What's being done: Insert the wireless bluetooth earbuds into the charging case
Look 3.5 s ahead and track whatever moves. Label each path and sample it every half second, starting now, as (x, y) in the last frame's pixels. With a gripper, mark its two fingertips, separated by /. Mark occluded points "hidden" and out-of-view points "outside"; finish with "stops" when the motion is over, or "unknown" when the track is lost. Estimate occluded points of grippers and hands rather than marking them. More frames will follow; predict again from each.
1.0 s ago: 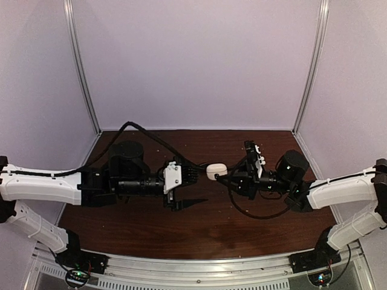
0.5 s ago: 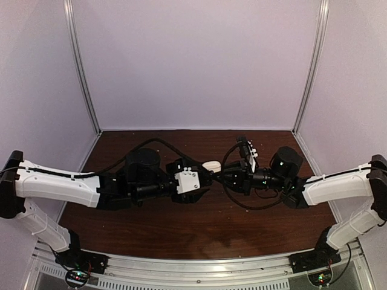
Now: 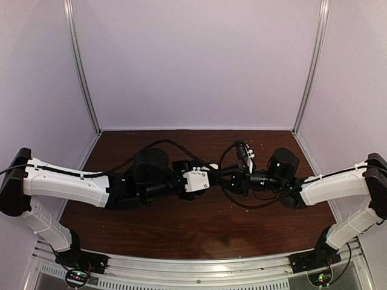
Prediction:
white earbud charging case: (209, 170) (194, 167) (185, 170) (188, 171) (190, 169) stops
robot's left gripper: (210, 165)/(213, 180) (194, 161)/(197, 175) (185, 167)/(187, 177) (190, 169)/(192, 176) (190, 168)/(193, 175) (186, 162)/(191, 176) (155, 111)/(171, 123) (124, 155)/(144, 157)
robot's right gripper: (211, 177)/(211, 175) (221, 168)/(222, 160) (229, 165)/(233, 154) (231, 167)/(235, 155) (231, 167)/(235, 156) (229, 161)/(236, 150) (237, 137)/(251, 133) (247, 160)/(264, 158)

